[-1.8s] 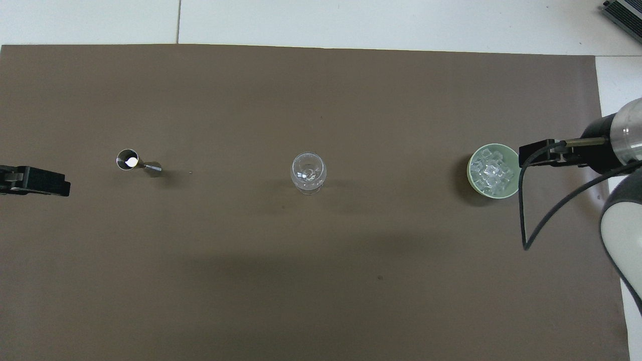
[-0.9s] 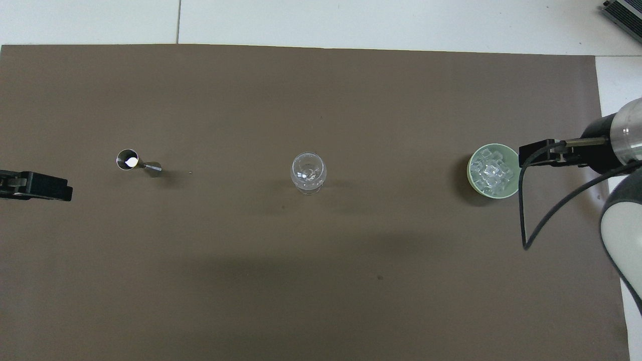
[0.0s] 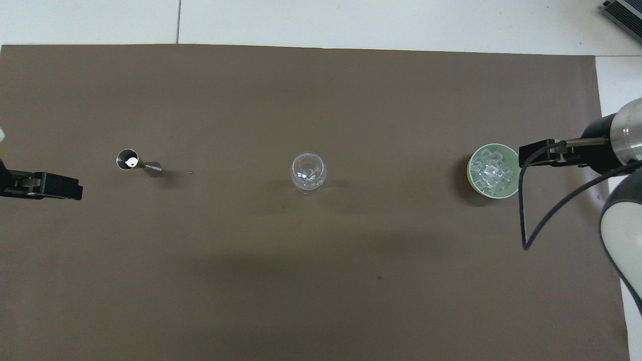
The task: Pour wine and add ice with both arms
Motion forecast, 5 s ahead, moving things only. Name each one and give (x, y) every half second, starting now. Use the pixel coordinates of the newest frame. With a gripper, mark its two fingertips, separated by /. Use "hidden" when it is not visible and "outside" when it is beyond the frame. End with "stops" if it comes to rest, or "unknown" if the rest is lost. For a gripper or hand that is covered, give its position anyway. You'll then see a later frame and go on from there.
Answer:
robot's left gripper: (76, 192)/(20, 191) (80, 198)/(26, 212) (85, 180)/(47, 218) (85, 159)/(69, 206) (81, 153)/(82, 198) (79, 155)/(94, 194) (87, 165)/(107, 197) (97, 168)/(119, 197) (106, 162)/(131, 186) (121, 157)/(148, 178) (128, 158)/(155, 178)

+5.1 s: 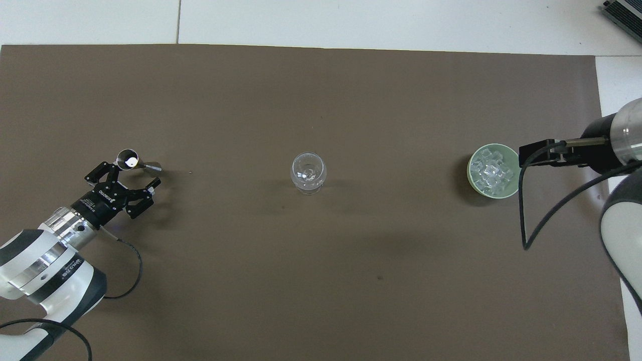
steel jigger: (138, 163) (138, 163) (138, 163) (138, 163) (140, 165) (140, 165) (140, 163) (138, 150) (164, 138) (204, 130) (241, 129)
robot's left gripper: (131, 157)/(157, 177) (139, 158)/(157, 172) (139, 159)/(154, 170) (139, 159)/(154, 169) (141, 159)/(153, 168) (142, 160)/(149, 164) (142, 158)/(148, 163) (140, 145)/(147, 150) (166, 133)/(174, 138) (206, 128)/(213, 132) (244, 128)/(252, 133)

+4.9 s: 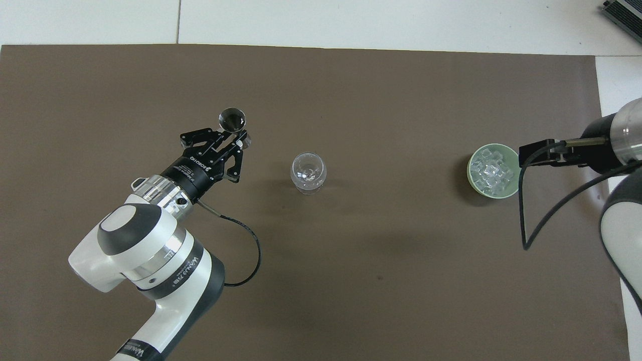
steel jigger: (236, 127) (266, 138) (269, 141) (276, 145) (282, 147) stops
robot's left gripper: (235, 124)/(243, 130) (267, 136)/(274, 143) (266, 137)/(273, 144) (275, 136)/(282, 144) (280, 138)/(286, 146) (279, 140)/(284, 149) stops

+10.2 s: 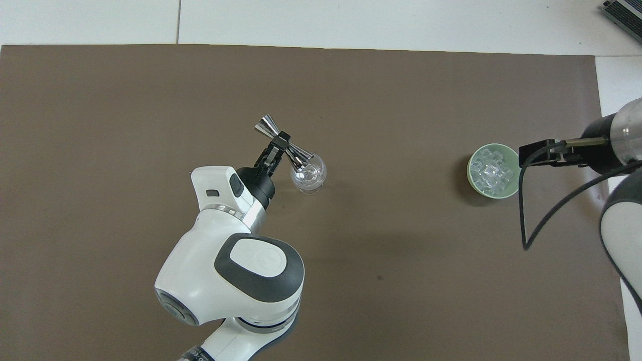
steel jigger: (285, 143) (287, 144) (287, 144) (287, 145) (286, 145) (274, 135) (260, 120) (218, 121) (191, 133) (179, 141) (136, 163)
robot's left gripper: (285, 133)/(281, 139) (287, 134)/(283, 141) (287, 134)/(283, 141) (287, 135)/(283, 141) (285, 134)/(282, 141) (270, 121)/(270, 129) (254, 108)/(257, 117) (214, 110)/(221, 119) (190, 128)/(198, 135) (167, 144)/(175, 150) (138, 160)/(144, 165)
robot's right gripper: (578, 160)/(523, 161) (578, 160)/(523, 161) (578, 160)/(523, 161) (578, 160)/(523, 161) (578, 160)/(523, 161) (578, 160)/(524, 161) (580, 161)/(525, 161) (579, 161)/(524, 161) (577, 161)/(523, 162) (576, 162)/(522, 162) (563, 149)/(511, 150)

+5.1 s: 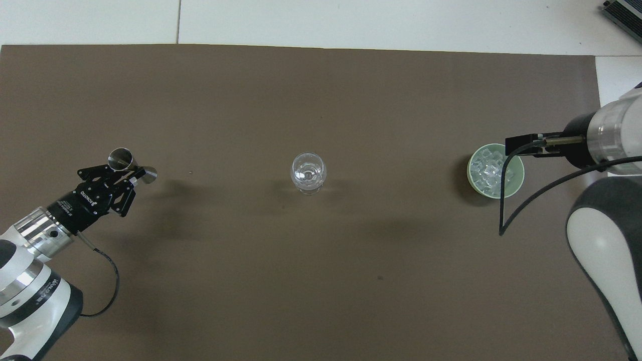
clear ice cube: (480, 167) (480, 167) (480, 167) (480, 167) (480, 167) (480, 167) (480, 167) (480, 167) (483, 166) (489, 161) (503, 146)
robot's left gripper: (135, 162)/(141, 167) (134, 170)/(140, 175) (126, 171)/(131, 176) (129, 171)/(134, 176) (129, 167)/(134, 172) (132, 166)/(138, 171) (132, 166)/(138, 172) (119, 164)/(141, 188) (100, 173)/(116, 205) (66, 170)/(72, 209) (23, 159)/(18, 201)
robot's right gripper: (560, 148)/(509, 149) (539, 148)/(493, 149) (528, 160)/(486, 159) (520, 167)/(481, 165) (517, 169)/(480, 167) (514, 169)/(477, 167) (508, 168)/(475, 168) (504, 169)/(478, 168) (497, 168)/(485, 168) (512, 160)/(499, 159) (508, 146)/(494, 146)

